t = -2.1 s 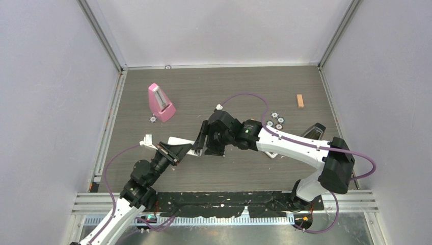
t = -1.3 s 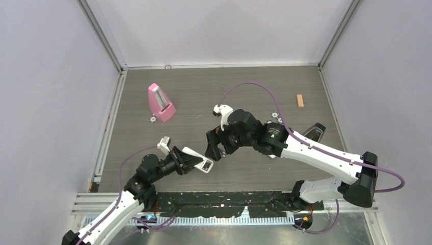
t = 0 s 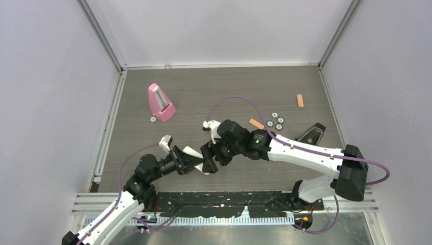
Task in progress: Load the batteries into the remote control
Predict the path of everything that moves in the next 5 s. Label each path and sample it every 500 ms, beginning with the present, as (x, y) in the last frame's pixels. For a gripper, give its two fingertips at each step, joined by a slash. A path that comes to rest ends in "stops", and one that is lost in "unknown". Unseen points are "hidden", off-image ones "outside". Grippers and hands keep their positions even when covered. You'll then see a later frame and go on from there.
white remote control with red button: (196, 160) (196, 160) (196, 160) (196, 159) (196, 159) (193, 162) (192, 156) (190, 147) (186, 144) stops
robot's left gripper: (202, 161)/(203, 159) (202, 161)/(203, 159) (202, 161)/(203, 159) (202, 160)/(202, 158) (201, 160)/(202, 161) (201, 164)/(201, 166) (199, 157)/(199, 158) (195, 146)/(196, 146) (192, 142)/(193, 142) stops
robot's right gripper: (204, 170)/(215, 160) (206, 169)/(213, 163) (208, 166)/(213, 162) (205, 165)/(215, 158) (210, 158)/(221, 151) (205, 176)/(208, 170) (211, 168)/(218, 162) (236, 134)/(247, 135) (236, 136)/(244, 136) (237, 135)/(242, 136) (238, 136)/(239, 136)

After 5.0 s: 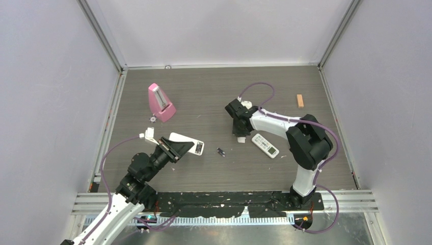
white remote control with red button: (186, 143) (186, 142) (188, 138) (187, 135) (187, 134) (186, 133) (187, 134) (187, 135) stops
small white battery cover: (241, 139) (229, 127) (204, 126) (198, 126) (197, 128) (196, 130) (197, 133) (199, 136) (201, 138) stops
robot's left gripper: (191, 143)/(192, 142) (192, 139)/(192, 137) (194, 136)/(193, 134) (193, 132)/(191, 131) (193, 130)/(191, 128) (193, 130)/(191, 128) (193, 130)/(191, 128) (193, 132)/(192, 130) (194, 134)/(193, 132) stops
robot's right gripper: (238, 135)/(238, 135) (223, 120)/(223, 120) (202, 123)/(202, 123) (197, 121)/(197, 122) (195, 124)/(195, 124) (196, 127)/(196, 127) (201, 129)/(201, 130) (203, 130)/(204, 133) (202, 134)/(205, 137) (204, 139)/(206, 141) (204, 140)/(206, 141)

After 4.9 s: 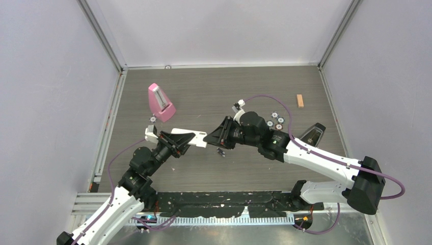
white remote control with red button: (189, 138) (188, 137) (188, 137) (188, 137) (188, 136) (189, 135) (189, 135) (188, 134) (188, 133) (187, 132) (185, 130)
small white battery cover: (201, 141) (201, 140) (201, 134) (202, 136) (202, 137) (202, 137) (202, 137) (201, 137) (201, 137) (199, 136) (198, 133)
robot's right gripper: (204, 140)/(206, 141) (204, 139)/(206, 139) (204, 133)/(205, 134) (206, 135)/(206, 136) (206, 136)/(206, 137) (206, 137)/(208, 138) (205, 137)/(209, 140) (201, 137)/(207, 142) (198, 137)/(201, 139) (197, 135)/(199, 137) (194, 133)/(196, 135)

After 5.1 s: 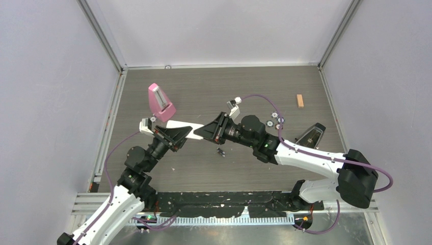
white remote control with red button: (185, 130) (186, 133) (186, 137) (186, 138) (186, 138) (185, 136) (185, 133) (186, 135) (189, 142) (191, 148) (193, 153)
small white battery cover: (198, 133) (199, 137) (198, 141) (198, 142) (198, 142) (197, 140) (198, 136) (199, 140) (201, 150) (202, 159) (202, 164)
robot's left gripper: (192, 129)/(191, 127) (193, 133)/(193, 131) (193, 135)/(192, 134) (193, 137)/(192, 135) (193, 137)/(192, 135) (192, 136)/(191, 134) (192, 131)/(192, 130) (195, 137)/(195, 135) (195, 142)/(196, 142) (201, 152)/(201, 154) (201, 156)/(201, 159)
robot's right gripper: (194, 133)/(196, 135) (193, 136)/(198, 139) (201, 137)/(207, 139) (204, 143)/(207, 143) (204, 141)/(206, 142) (201, 140)/(203, 141) (199, 136)/(201, 137) (198, 141)/(204, 143) (212, 150)/(219, 145) (208, 159)/(212, 146) (202, 165)/(204, 158)

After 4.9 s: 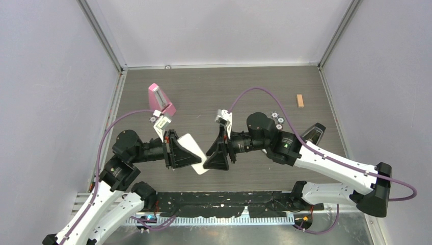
white remote control with red button: (193, 154) (193, 149) (201, 132) (214, 111) hidden (200, 120) stops
small white battery cover: (202, 165) (201, 161) (207, 144) (216, 124) hidden hidden hidden hidden hidden hidden hidden
robot's left gripper: (201, 156)/(201, 159) (200, 157)/(200, 159) (196, 150)/(199, 163) (164, 142)/(178, 147) (152, 143)/(168, 148) (151, 145)/(167, 149) (150, 147)/(166, 149) (152, 148)/(168, 151) (167, 149)/(182, 152) (173, 145)/(188, 146) (174, 143)/(189, 145)
robot's right gripper: (204, 166)/(206, 154) (202, 164)/(202, 161) (201, 155)/(202, 153) (214, 120)/(217, 119) (206, 124)/(209, 123) (206, 125)/(209, 124) (199, 129)/(209, 126) (207, 131)/(225, 126) (253, 152)/(271, 145) (255, 151)/(271, 141) (256, 148)/(267, 141)

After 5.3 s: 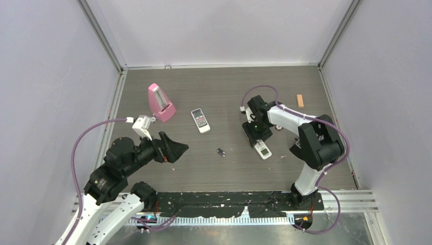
long white remote control: (260, 146) (237, 133) (216, 125) (208, 124) (203, 120) (198, 116) (196, 123) (194, 130) (193, 139) (194, 145) (196, 149)
robot's left gripper: (173, 143)/(188, 145) (183, 143)/(194, 147) (201, 139)/(199, 131) (199, 136)/(187, 124) (199, 129)/(182, 117) (194, 125)/(184, 118) (192, 122)/(186, 118) (182, 125)/(180, 124) (191, 133)/(191, 132) (191, 143)/(192, 143) (191, 144)/(191, 145)
robot's right gripper: (253, 146)/(262, 141) (227, 119)/(232, 116) (214, 131)/(211, 121) (208, 125)/(204, 112) (198, 119)/(195, 107) (199, 119)/(196, 107) (197, 124)/(194, 112) (213, 144)/(208, 125) (226, 133)/(234, 121) (214, 143)/(222, 133) (210, 146)/(211, 139)

